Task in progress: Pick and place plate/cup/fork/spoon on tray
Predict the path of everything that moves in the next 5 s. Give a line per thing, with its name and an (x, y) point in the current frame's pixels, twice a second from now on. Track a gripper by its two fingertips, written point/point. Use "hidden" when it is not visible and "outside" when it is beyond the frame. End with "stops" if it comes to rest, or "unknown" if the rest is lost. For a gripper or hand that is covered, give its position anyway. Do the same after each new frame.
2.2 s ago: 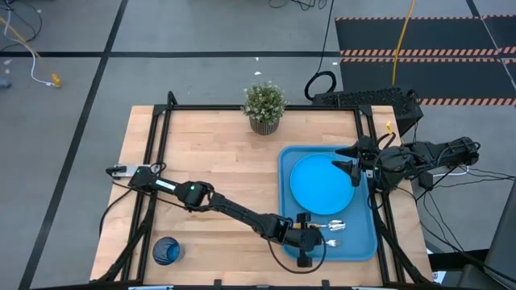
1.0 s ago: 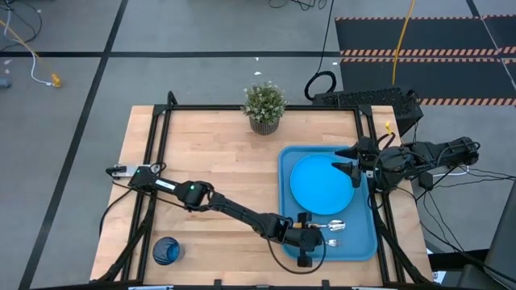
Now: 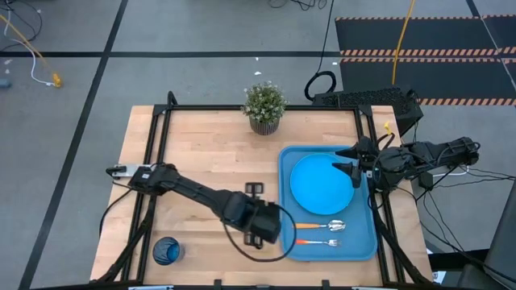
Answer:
robot's left gripper: (262, 210)/(262, 213) (247, 217)/(247, 221) (287, 195)/(287, 198) (298, 169)/(298, 172) (277, 157)/(277, 160) (281, 144)/(281, 147) (283, 152)/(283, 155) (282, 167)/(281, 170) (280, 164)/(279, 167) (275, 164)/(275, 167) (280, 170)/(275, 174)
robot's right gripper: (332, 163)/(335, 153) (331, 162)/(335, 153) (326, 162)/(330, 151) (328, 161)/(332, 149) (320, 164)/(323, 152) (326, 171)/(332, 160) (350, 203)/(361, 197) (350, 228)/(362, 224) (355, 235)/(367, 231) (353, 240)/(364, 235) (354, 241)/(365, 235)

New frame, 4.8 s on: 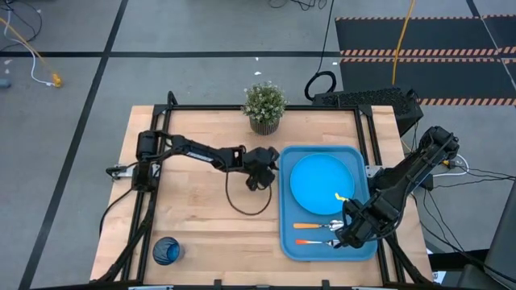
blue tray: (327, 202) (327, 202) (327, 202) (327, 201) (325, 200) (321, 196) (318, 194) (315, 194) (311, 193) (305, 192) (305, 192)
round blue plate: (322, 184) (322, 184) (322, 184) (322, 183) (320, 181) (316, 177) (313, 176) (310, 175) (305, 174) (299, 173) (299, 173)
spoon with orange handle: (319, 226) (319, 226) (319, 226) (319, 225) (317, 223) (315, 219) (313, 217) (312, 217) (310, 216) stops
fork with red-orange handle: (319, 242) (319, 242) (319, 242) (319, 242) (317, 239) (315, 235) (314, 233) (314, 233) (313, 232) stops
robot's left gripper: (279, 169)/(275, 175) (281, 168)/(277, 171) (281, 169)/(279, 170) (279, 169)/(279, 169) (277, 167)/(276, 167) (272, 165)/(271, 166) (267, 167)/(267, 168) (263, 170)/(262, 171) (258, 169)/(257, 171) (251, 171)/(251, 172) (262, 160)/(261, 161)
robot's right gripper: (353, 240)/(364, 235) (354, 241)/(365, 235) (352, 240)/(364, 234) (352, 240)/(364, 234) (351, 237)/(362, 231) (350, 233)/(360, 227) (350, 230)/(360, 223) (349, 228)/(359, 220) (355, 219)/(365, 212) (356, 217)/(366, 209) (359, 219)/(369, 213)

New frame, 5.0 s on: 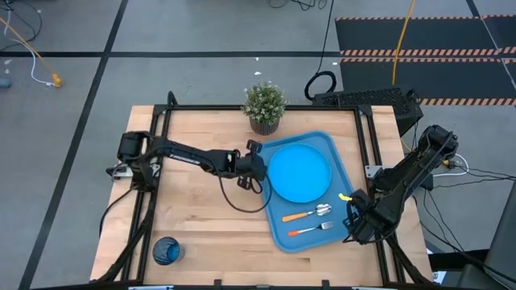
blue tray: (305, 192) (305, 192) (305, 192) (305, 192) (305, 192) (305, 192) (305, 192) (303, 195) (302, 198) (299, 205) (296, 211)
round blue plate: (299, 173) (299, 173) (299, 173) (299, 173) (299, 173) (299, 173) (299, 173) (297, 176) (294, 180) (291, 187) (287, 193)
spoon with orange handle: (307, 213) (307, 213) (307, 213) (307, 213) (307, 213) (307, 213) (307, 213) (307, 217) (307, 220) (308, 226) (309, 232)
fork with red-orange handle: (311, 229) (311, 229) (311, 229) (311, 229) (311, 229) (311, 229) (311, 229) (312, 232) (313, 235) (315, 241) (317, 246)
robot's left gripper: (261, 161)/(261, 162) (267, 152)/(267, 154) (267, 149)/(267, 151) (266, 153)/(266, 154) (267, 154)/(266, 156) (266, 155)/(266, 156) (266, 157)/(266, 158) (266, 158)/(265, 159) (265, 158)/(265, 159) (268, 163)/(268, 165) (278, 166)/(278, 168)
robot's right gripper: (359, 218)/(369, 212) (355, 220)/(365, 214) (357, 214)/(367, 208) (354, 214)/(363, 207) (354, 214)/(362, 208) (356, 212)/(360, 209) (356, 212)/(360, 209) stops

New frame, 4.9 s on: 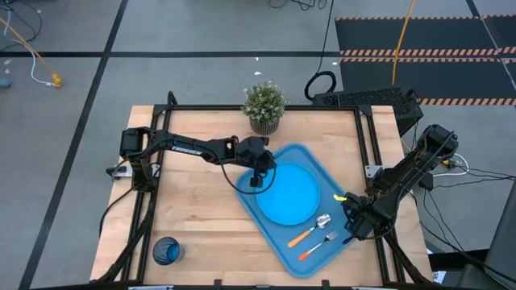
blue tray: (297, 210) (292, 213) (289, 215) (285, 213) (281, 209) (277, 207) (273, 207) (266, 205) (264, 200) stops
round blue plate: (288, 193) (283, 197) (277, 201) (273, 201) (267, 199) (263, 198) (260, 198) (252, 198) stops
spoon with orange handle: (309, 231) (308, 234) (306, 235) (305, 229) (302, 223) (300, 221) (298, 219) (292, 215) (290, 210) stops
fork with red-orange handle: (318, 246) (317, 248) (317, 249) (317, 240) (316, 233) (314, 229) (311, 226) (306, 220) (306, 214) stops
robot's left gripper: (276, 165)/(276, 167) (282, 165)/(282, 166) (281, 169)/(281, 171) (281, 171)/(281, 172) (282, 175)/(281, 176) (284, 163)/(283, 164) (265, 154)/(264, 155) (249, 155)/(248, 156) (241, 162)/(240, 163) (241, 166)/(241, 167) (242, 162)/(242, 163)
robot's right gripper: (354, 214)/(356, 210) (350, 211)/(352, 206) (346, 205)/(347, 202) (340, 194)/(341, 190) (331, 185)/(332, 181) (327, 179)/(328, 175) (322, 177)/(323, 174) (312, 170)/(312, 166) (308, 163)/(308, 159) (314, 163)/(315, 159) (326, 186)/(329, 184)

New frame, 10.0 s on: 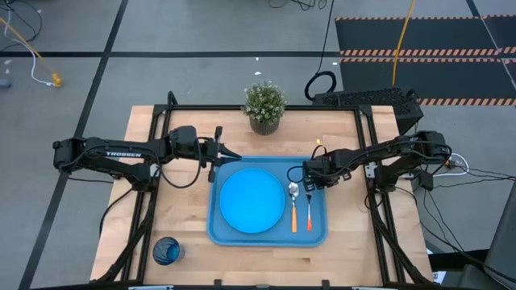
robot's right gripper: (320, 184)/(323, 183) (320, 182)/(323, 181) (315, 181)/(319, 180) (311, 183)/(315, 182) (312, 185)/(315, 185) (313, 185)/(315, 185) (312, 182)/(314, 183) (311, 180)/(314, 180) (312, 180)/(314, 180) (309, 179)/(315, 180) (308, 177)/(316, 177)

